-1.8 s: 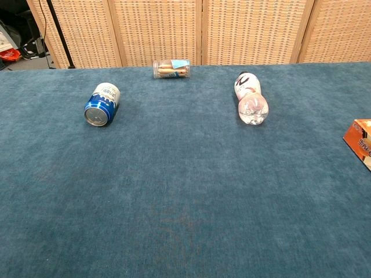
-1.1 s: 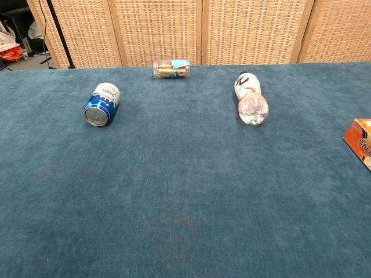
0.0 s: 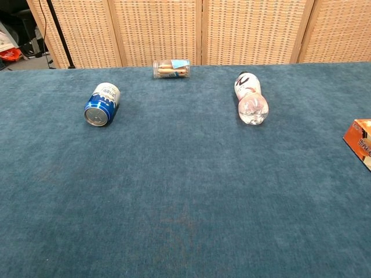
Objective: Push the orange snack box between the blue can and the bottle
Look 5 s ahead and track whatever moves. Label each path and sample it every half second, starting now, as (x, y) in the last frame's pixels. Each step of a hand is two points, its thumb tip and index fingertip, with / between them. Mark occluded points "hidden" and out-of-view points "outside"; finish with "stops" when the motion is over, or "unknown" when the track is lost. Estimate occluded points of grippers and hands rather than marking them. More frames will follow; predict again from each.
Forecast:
orange snack box: (363, 143) (363, 143) (351, 166) (326, 195) (292, 203) (285, 203) (285, 203) (285, 203) (283, 204) (255, 205) (211, 206)
right robot hand: outside outside outside (370, 144)/(333, 145) (346, 149)/(284, 152) (308, 152)/(253, 155) (326, 118)/(263, 122) (357, 148)/(324, 153) (367, 170)/(328, 177) (338, 177)/(280, 188) (288, 176)/(236, 189)

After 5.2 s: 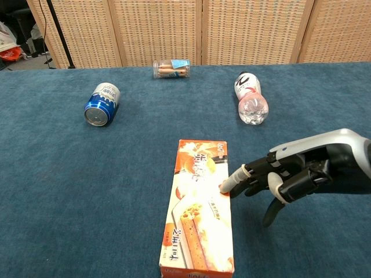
orange snack box: (199, 207) (196, 207) (196, 207) (196, 207) (196, 207) (196, 207) (197, 205) (197, 190) (194, 164) (192, 142) (191, 124)
left robot hand: outside outside outside (5, 106)/(31, 33) (88, 213)/(182, 127) (168, 274)/(287, 219) (200, 277)/(307, 234) (207, 257)/(299, 201) (202, 217)/(276, 161) (199, 182)/(258, 124) (201, 152)/(249, 94)
right robot hand: (272, 175)/(221, 189) (274, 163)/(222, 177) (337, 118)/(302, 50) outside outside outside outside outside outside outside outside

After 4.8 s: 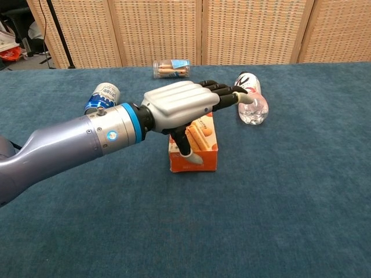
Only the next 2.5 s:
orange snack box: (192, 131) (190, 113) (186, 102) (183, 96) stops
left robot hand: (202, 162)/(252, 101) (199, 137)/(244, 84) (191, 118)/(231, 67) (187, 104)/(224, 52) (136, 88)/(170, 26) (59, 69)/(87, 0)

